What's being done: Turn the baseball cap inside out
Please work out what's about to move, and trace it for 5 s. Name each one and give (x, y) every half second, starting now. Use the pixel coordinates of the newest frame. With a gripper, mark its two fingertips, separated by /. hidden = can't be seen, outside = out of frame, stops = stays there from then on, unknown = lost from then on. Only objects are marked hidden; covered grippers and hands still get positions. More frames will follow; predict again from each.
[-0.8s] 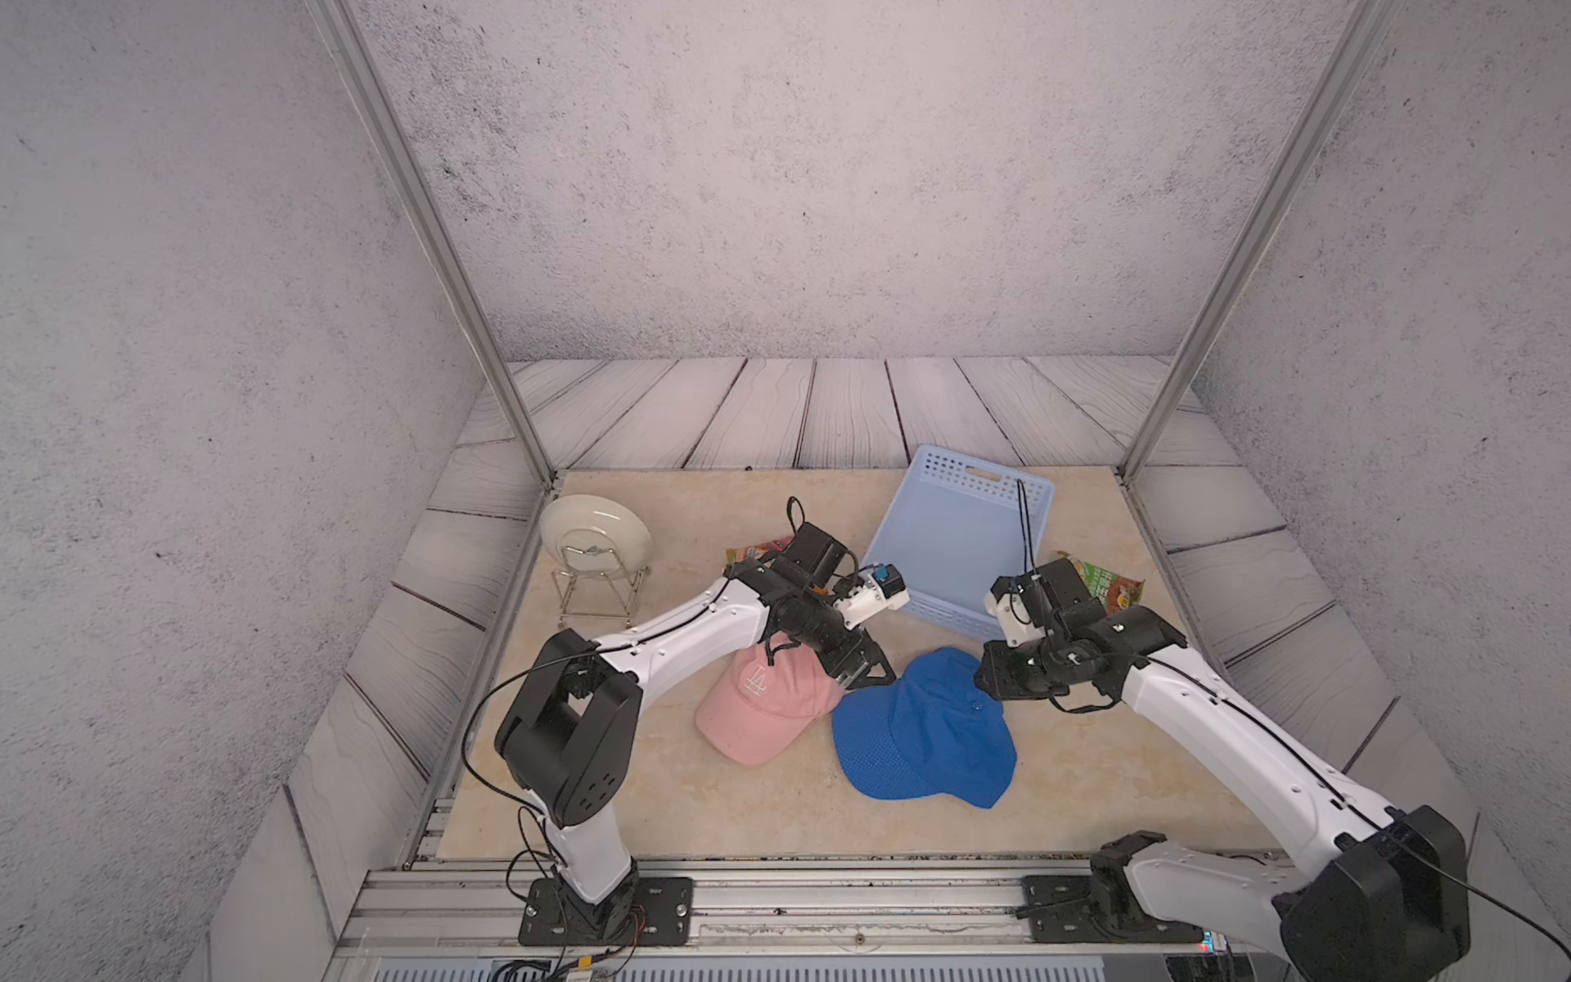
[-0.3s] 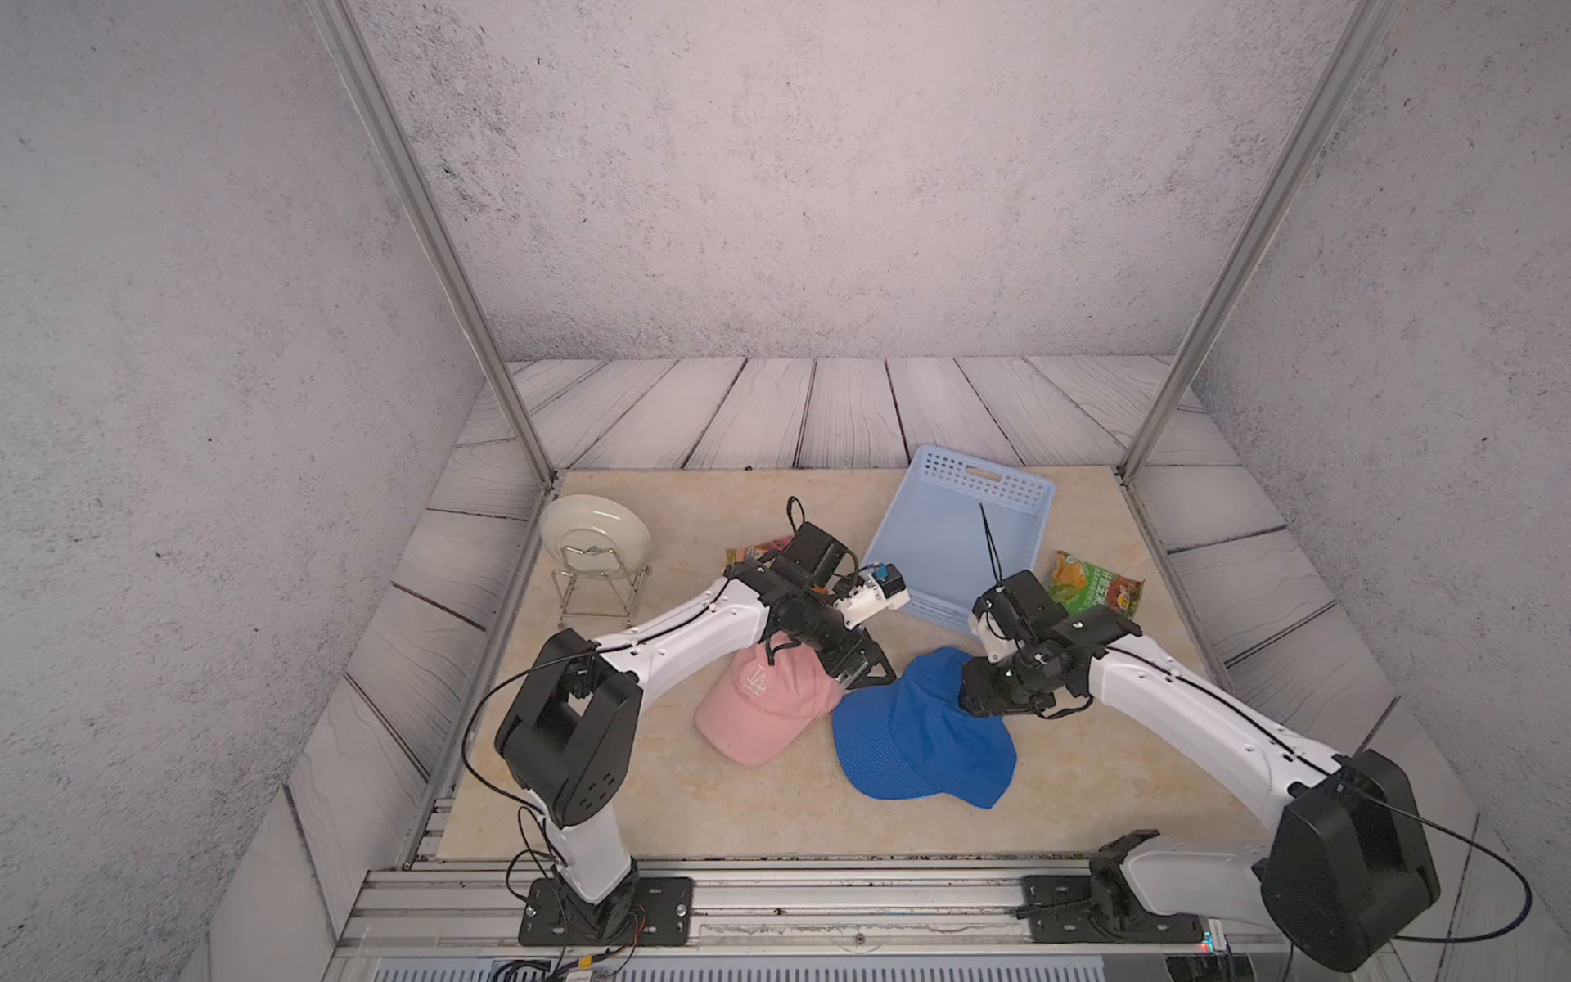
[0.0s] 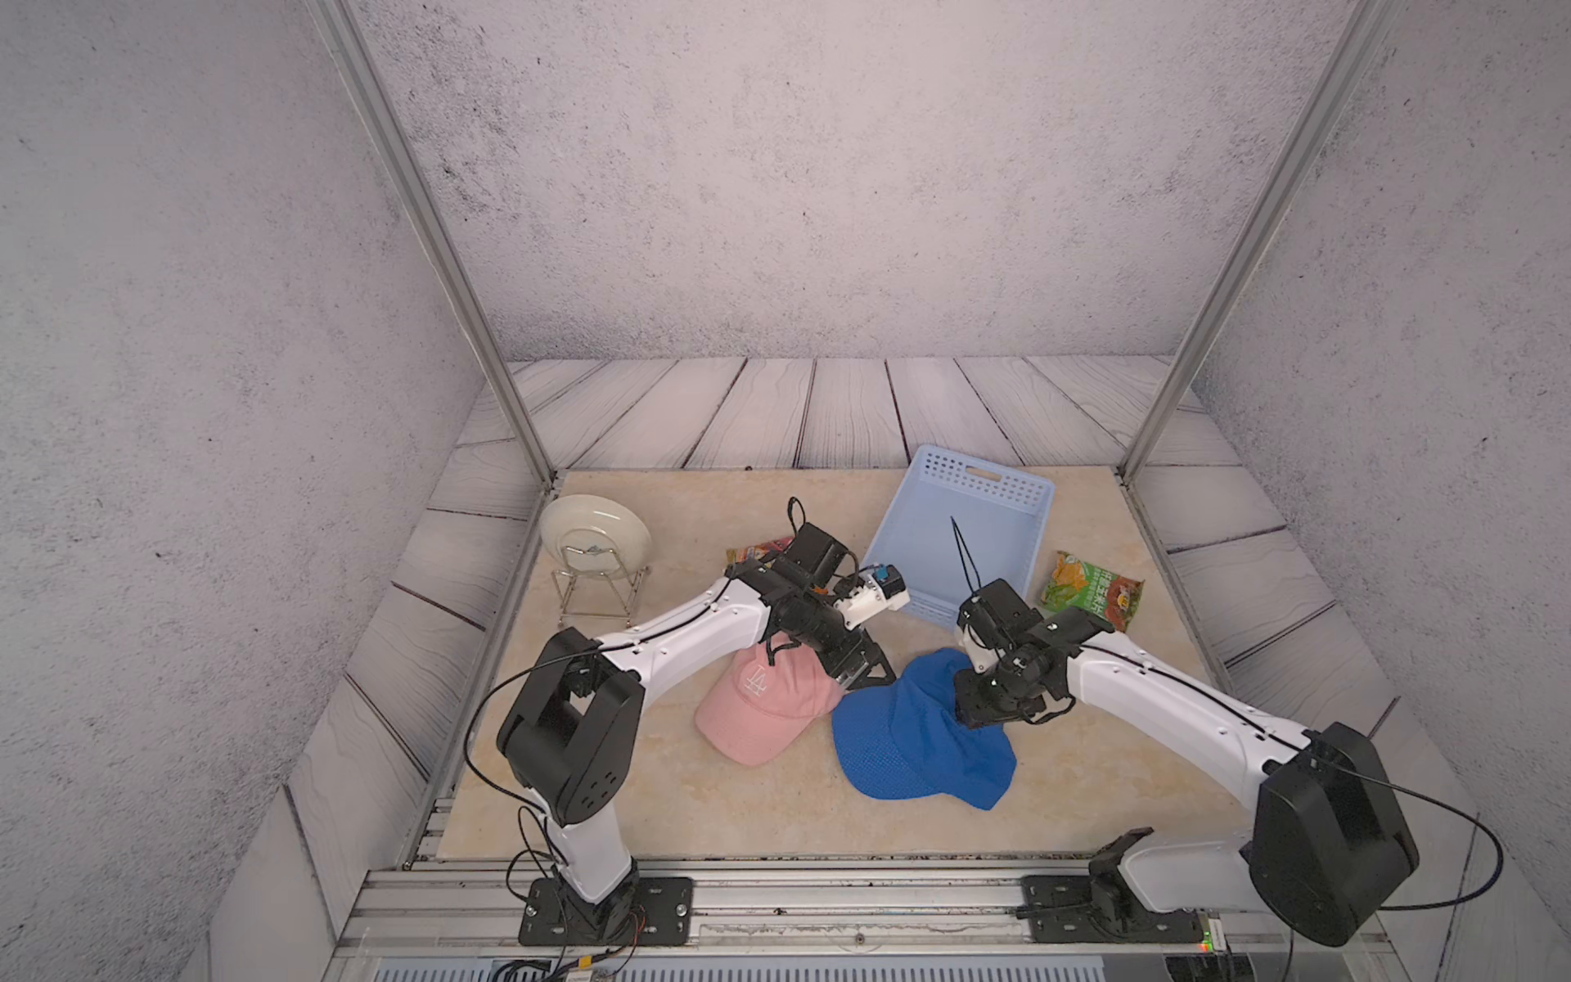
robot's left gripper: (873, 649)/(894, 682) (872, 648)/(893, 681) (883, 643)/(904, 674) (885, 648)/(905, 679) (879, 652)/(899, 683) (859, 640)/(882, 670) (859, 634)/(883, 663) (858, 636)/(881, 666) (831, 584)/(867, 620) (578, 593)/(641, 577) (570, 626)/(631, 608)
robot's right gripper: (959, 715)/(988, 711) (973, 701)/(975, 701) (961, 712)/(987, 710) (962, 736)/(976, 734) (955, 739)/(973, 735) (960, 724)/(961, 723) (967, 684)/(969, 684) (976, 691)/(980, 691) (973, 640)/(1033, 634) (1065, 585)/(1133, 609) (1051, 624)/(1117, 639)

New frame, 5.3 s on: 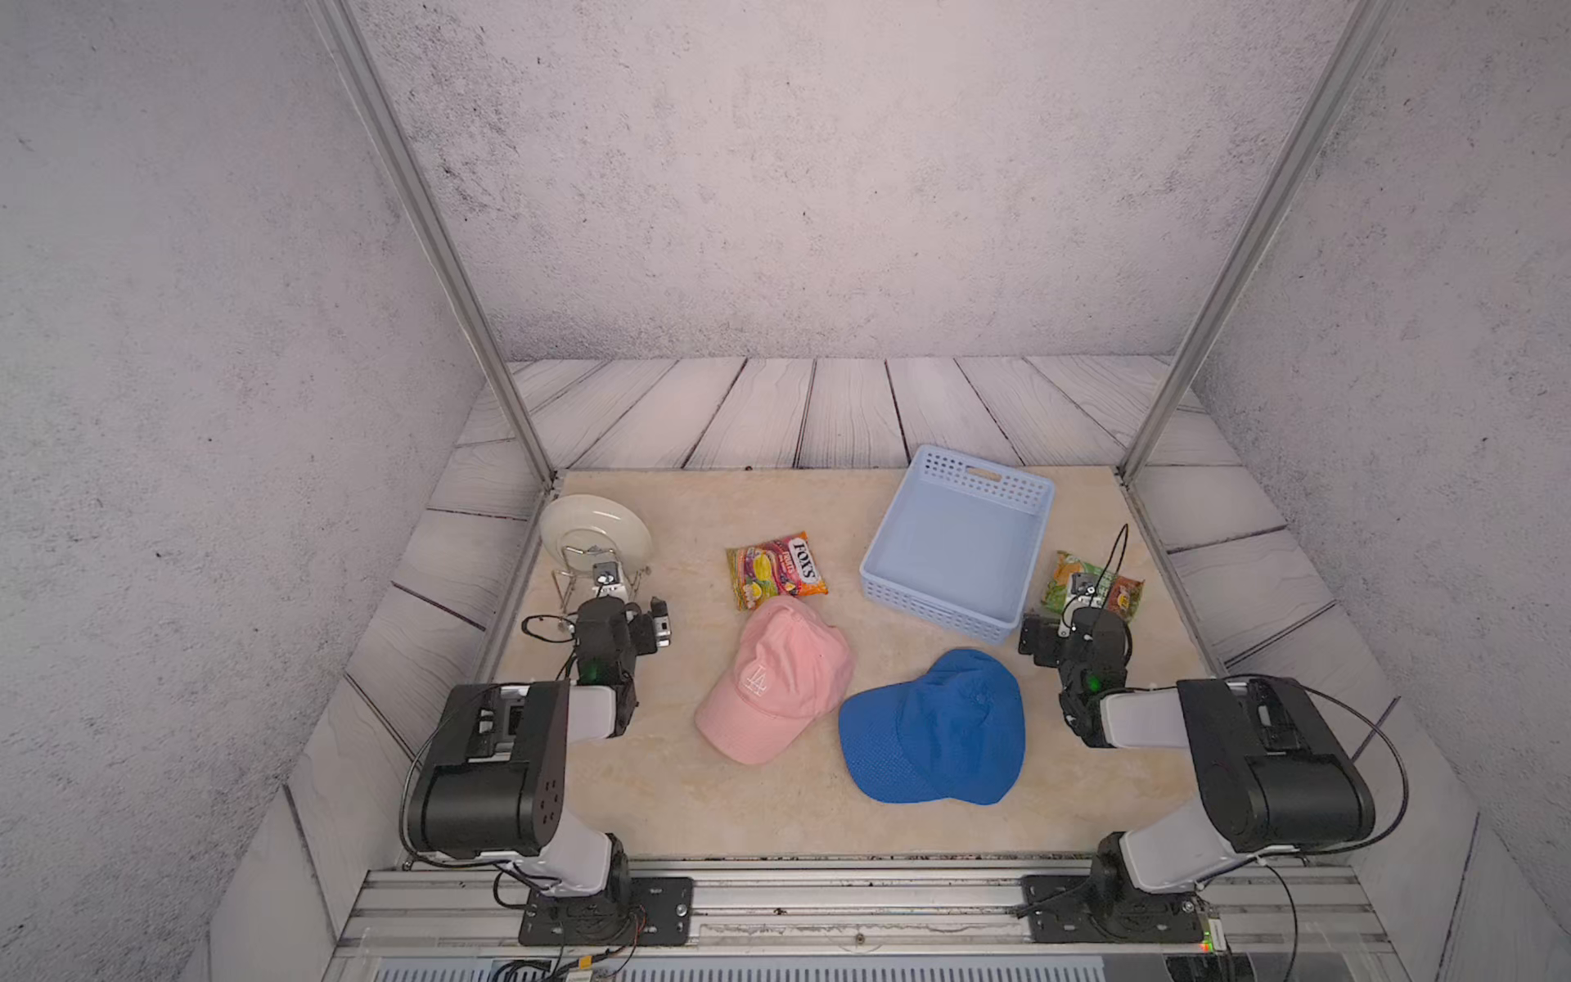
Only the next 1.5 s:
robot's right gripper: (1034, 613)/(1097, 622) (1034, 593)/(1096, 601) (1025, 592)/(1086, 595) (1008, 596)/(1065, 590)

